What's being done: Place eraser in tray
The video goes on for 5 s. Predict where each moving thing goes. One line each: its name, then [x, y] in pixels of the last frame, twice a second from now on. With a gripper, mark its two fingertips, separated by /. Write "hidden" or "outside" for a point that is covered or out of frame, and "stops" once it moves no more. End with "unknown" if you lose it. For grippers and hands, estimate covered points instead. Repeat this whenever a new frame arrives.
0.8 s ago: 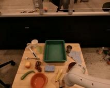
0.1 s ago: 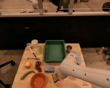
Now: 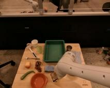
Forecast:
wooden eraser with black felt: [58, 74] [57, 72] [56, 70] [56, 70] [55, 68] [54, 65] [53, 62] [52, 58] [52, 56] [52, 55] [53, 54]
robot's right gripper: [57, 76]/[57, 75] [55, 72]/[55, 71] [54, 70]/[53, 69] [54, 70]/[53, 69] [53, 69]/[53, 68] [52, 66]/[52, 65] [52, 63]/[51, 63] [52, 59]/[52, 59] [51, 57]/[51, 57] [51, 55]/[50, 55] [52, 55]/[51, 55]

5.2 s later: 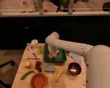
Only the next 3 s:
robot's right gripper: [52, 55]/[52, 55] [53, 55]/[52, 55] [52, 55]/[52, 55] [53, 55]/[52, 54] [54, 55]/[53, 54] [54, 55]/[54, 55] [56, 58]/[52, 53]

